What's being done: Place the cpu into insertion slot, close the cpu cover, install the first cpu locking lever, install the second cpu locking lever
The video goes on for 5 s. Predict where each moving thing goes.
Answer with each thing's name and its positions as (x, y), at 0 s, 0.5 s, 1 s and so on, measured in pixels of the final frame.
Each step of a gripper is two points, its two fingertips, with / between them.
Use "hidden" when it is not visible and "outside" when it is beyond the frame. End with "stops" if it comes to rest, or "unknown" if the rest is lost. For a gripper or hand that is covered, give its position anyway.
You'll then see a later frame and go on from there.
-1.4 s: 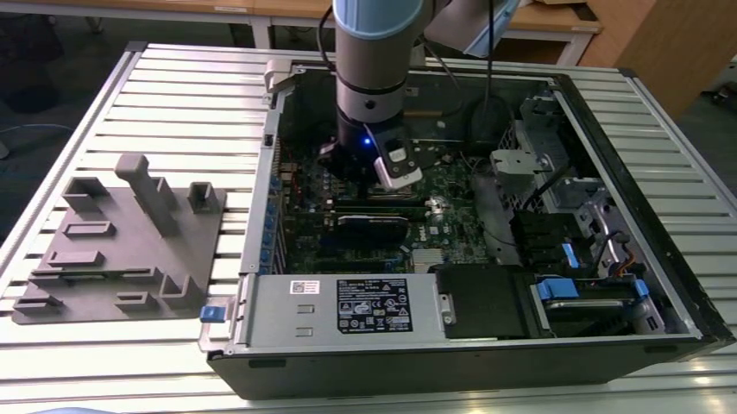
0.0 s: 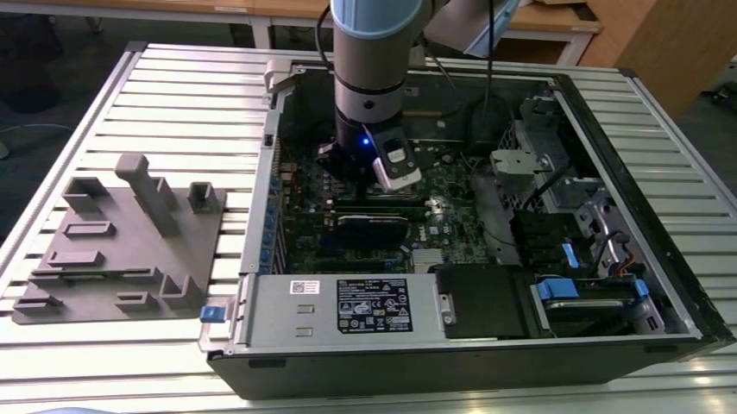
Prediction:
gripper: (362, 193)/(361, 193) (362, 191)/(362, 191) (362, 192)/(362, 192) (363, 188)/(362, 188) (364, 183)/(363, 183) (365, 181)/(365, 181) (366, 176)/(365, 176) (368, 173)/(367, 173) (373, 174)/(373, 174) (374, 179)/(373, 179) (373, 183)/(373, 183)

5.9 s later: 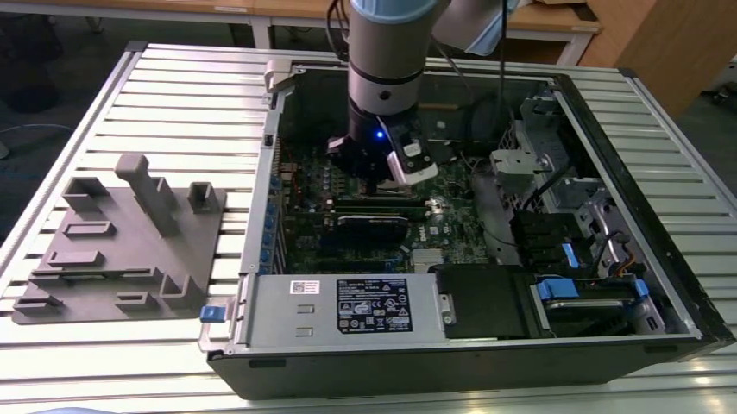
gripper: (372, 190)/(371, 190) (369, 194)/(369, 194) (366, 198)/(366, 198) (364, 199)/(364, 199) (364, 199)/(364, 199) (364, 199)/(363, 199) (363, 199)/(362, 199) (363, 198)/(362, 198) (362, 195)/(362, 195) (361, 195)/(361, 195) (355, 195)/(355, 195)

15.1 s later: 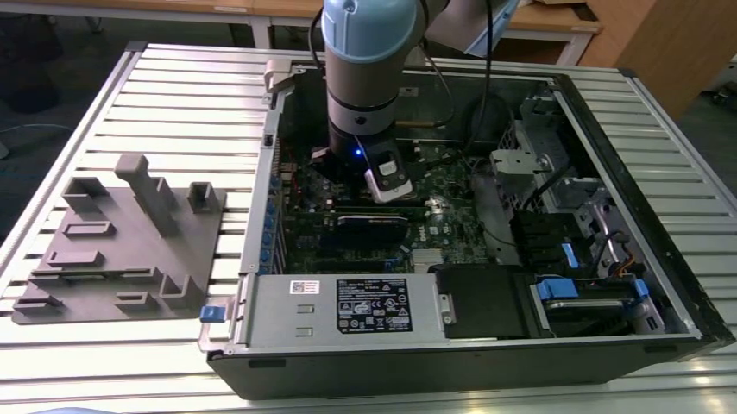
gripper: (356, 193)/(356, 193) (356, 192)/(356, 192) (357, 188)/(356, 188) (357, 182)/(357, 182) (358, 176)/(357, 176) (359, 175)/(359, 175) (367, 175)/(367, 175) (378, 175)/(377, 175) (389, 175)/(388, 175) (391, 173)/(390, 173) (394, 171)/(393, 171)

